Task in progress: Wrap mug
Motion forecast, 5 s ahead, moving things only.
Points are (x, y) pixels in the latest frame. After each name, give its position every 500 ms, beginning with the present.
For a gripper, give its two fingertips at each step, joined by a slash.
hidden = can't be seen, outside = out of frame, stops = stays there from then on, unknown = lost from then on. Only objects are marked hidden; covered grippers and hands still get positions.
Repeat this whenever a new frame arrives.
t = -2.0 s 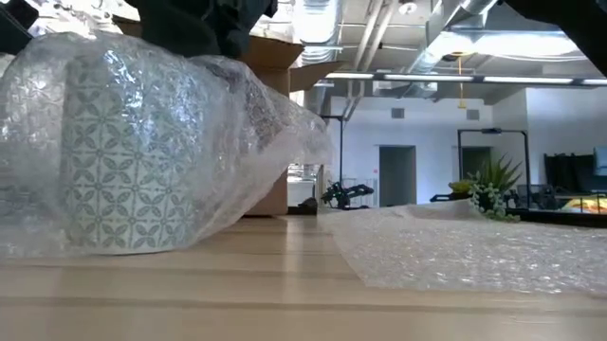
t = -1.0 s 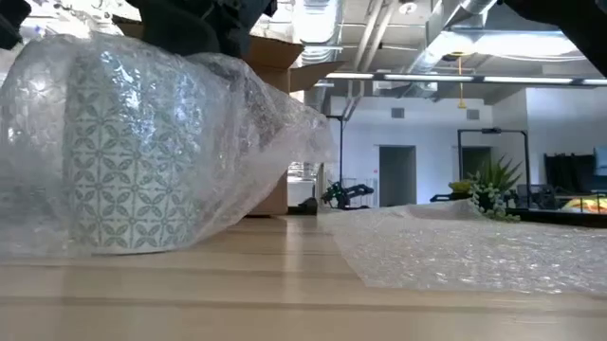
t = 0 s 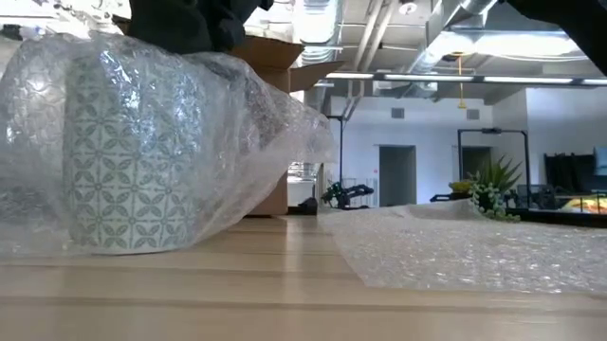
patterned ceramic mug: (133, 154) (133, 154) (133, 154) (133, 154) (133, 154) (151, 159) (168, 160) (180, 158) (182, 158) (189, 158) (191, 159)
clear bubble wrap sheet: (144, 146) (144, 146) (144, 146) (144, 146) (144, 146) (152, 157) (156, 158) (159, 156) stops
right gripper: (140, 83)/(157, 83) (135, 79)/(152, 79) (132, 77)/(149, 77) (121, 66)/(138, 68) (156, 0)/(182, 0) (148, 100)/(165, 99) (173, 114)/(190, 112) (171, 91)/(187, 90) (159, 66)/(175, 67) (186, 115)/(203, 113) (176, 94)/(193, 94)

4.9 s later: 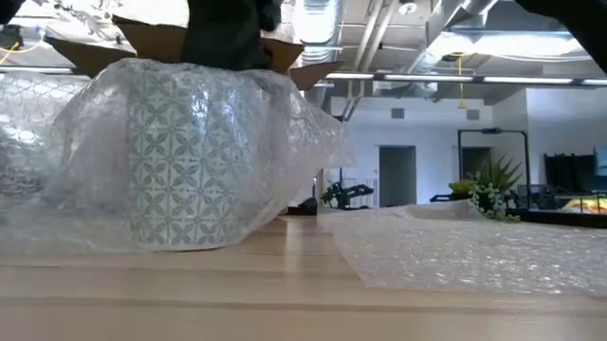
patterned ceramic mug: (189, 159) (199, 160) (207, 160) (209, 159) (208, 159) (210, 160) (211, 160) (207, 161) (221, 160) (225, 160) (209, 157)
clear bubble wrap sheet: (162, 157) (166, 157) (169, 159) (173, 162) (178, 164) stops
right gripper: (182, 97)/(199, 96) (150, 85)/(167, 86) (132, 81)/(149, 82) (153, 90)/(169, 90) (184, 105)/(200, 103) (198, 88)/(213, 87) (203, 62)/(218, 63) (196, 102)/(212, 100) (207, 86)/(223, 86) (164, 44)/(179, 45) (188, 106)/(204, 104)

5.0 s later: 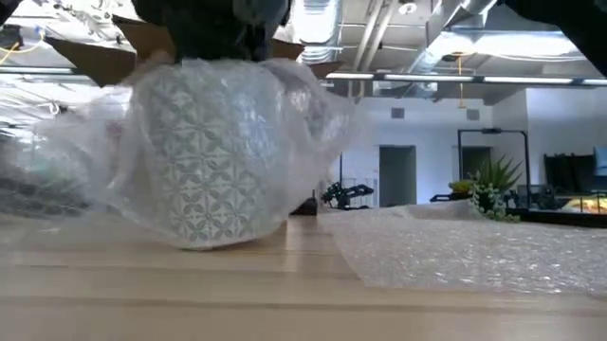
patterned ceramic mug: (209, 157) (216, 162) (215, 162) (212, 161) (209, 160) (208, 160) (207, 158) (187, 148) (179, 150) (184, 157) (187, 157)
clear bubble wrap sheet: (179, 160) (178, 162) (176, 160) (175, 161) (174, 162) (170, 160) (167, 155) (175, 149) (173, 151) (169, 155) (170, 156)
left gripper: outside outside (102, 80)/(104, 51) (122, 83)/(121, 65) (142, 86)/(138, 79) (168, 61)/(149, 75) (173, 67)/(149, 85) (170, 78)/(149, 95) (202, 35)/(164, 73) (223, 21)/(177, 63) (224, 41)/(183, 71)
right gripper: (188, 106)/(204, 104) (201, 123)/(217, 121) (201, 121)/(217, 119) (248, 81)/(259, 79) (294, 42)/(302, 40) (332, 111)/(340, 111) (297, 128)/(308, 128) (236, 80)/(248, 82) (233, 87)/(247, 87) (238, 96)/(252, 95) (228, 88)/(241, 89)

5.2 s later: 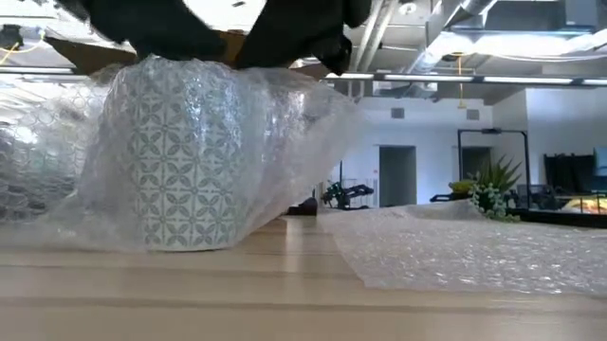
patterned ceramic mug: (188, 157) (186, 157) (177, 156) (193, 154) (193, 154) (184, 155) (189, 154) (174, 154) (188, 155) (216, 156) (224, 157)
clear bubble wrap sheet: (171, 156) (172, 157) (172, 159) (178, 152) (179, 149) (173, 150) (164, 137) (160, 144) (165, 147) (174, 150) (176, 151)
left gripper: (224, 49)/(185, 74) (138, 33)/(126, 69) (88, 153)/(81, 152) (81, 159)/(74, 155) (90, 144)/(80, 143) (88, 105)/(73, 109) (86, 67)/(59, 82) (68, 62)/(41, 82) (68, 56)/(37, 82) (71, 51)/(38, 82) (73, 50)/(38, 83)
right gripper: (224, 84)/(237, 86) (218, 86)/(232, 87) (205, 98)/(220, 99) (207, 106)/(223, 106) (208, 100)/(224, 100) (186, 102)/(203, 102) (178, 99)/(194, 99) (104, 24)/(119, 28) (113, 59)/(129, 62) (137, 71)/(152, 74) (152, 67)/(167, 69)

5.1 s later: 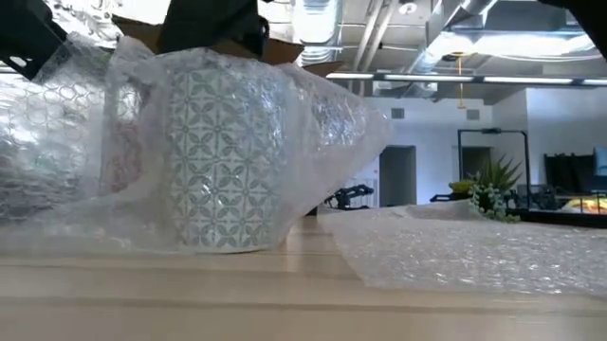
patterned ceramic mug: (225, 157) (225, 159) (214, 159) (214, 156) (211, 156) (220, 165) (218, 164) (211, 165) (223, 165) (233, 163) (230, 170)
clear bubble wrap sheet: (176, 151) (190, 162) (186, 160) (182, 154) (172, 167) (166, 170) (169, 164) (170, 162) (179, 161) (183, 156) (182, 165)
left gripper: (73, 50)/(38, 83) (77, 50)/(38, 85) (76, 50)/(37, 85) (76, 50)/(37, 85) (74, 50)/(35, 85) (75, 51)/(35, 86) (74, 50)/(35, 85) (75, 49)/(36, 83) (95, 58)/(56, 83) (137, 87)/(98, 97) (159, 97)/(123, 109)
right gripper: (155, 65)/(170, 67) (193, 100)/(209, 99) (193, 114)/(209, 112) (168, 31)/(180, 35) (151, 86)/(165, 89) (177, 99)/(190, 103) (196, 91)/(209, 95) (201, 99)/(217, 102) (218, 99)/(234, 100) (235, 86)/(248, 89) (229, 113)/(244, 114)

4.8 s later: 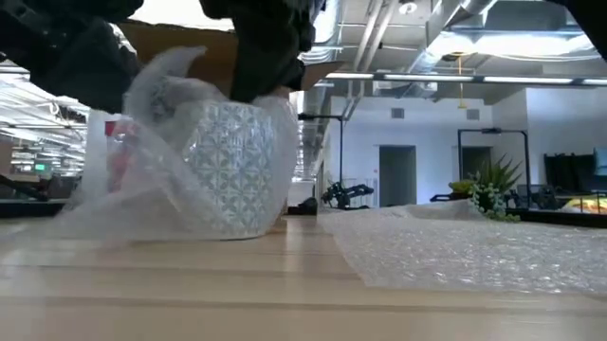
patterned ceramic mug: (231, 170) (228, 171) (222, 170) (230, 170) (224, 171) (226, 171) (228, 171) (233, 171) (242, 171) stops
clear bubble wrap sheet: (182, 164) (182, 166) (178, 162) (184, 165) (187, 167) (191, 171) (193, 171) (203, 168) (202, 165) (214, 169) (215, 168)
left gripper: (156, 106)/(123, 114) (164, 84)/(123, 103) (180, 91)/(138, 104) (176, 95)/(116, 104) (175, 86)/(114, 95) (196, 105)/(151, 116) (196, 103)/(151, 114) (180, 79)/(121, 86) (163, 100)/(156, 101) (178, 133)/(167, 137) (178, 127)/(169, 134)
right gripper: (230, 110)/(246, 111) (227, 118)/(242, 118) (217, 117)/(232, 117) (225, 116)/(240, 116) (221, 129)/(236, 128) (219, 105)/(233, 108) (206, 93)/(219, 98) (230, 152)/(247, 150) (239, 148)/(254, 146) (233, 138)/(249, 137) (230, 132)/(247, 131)

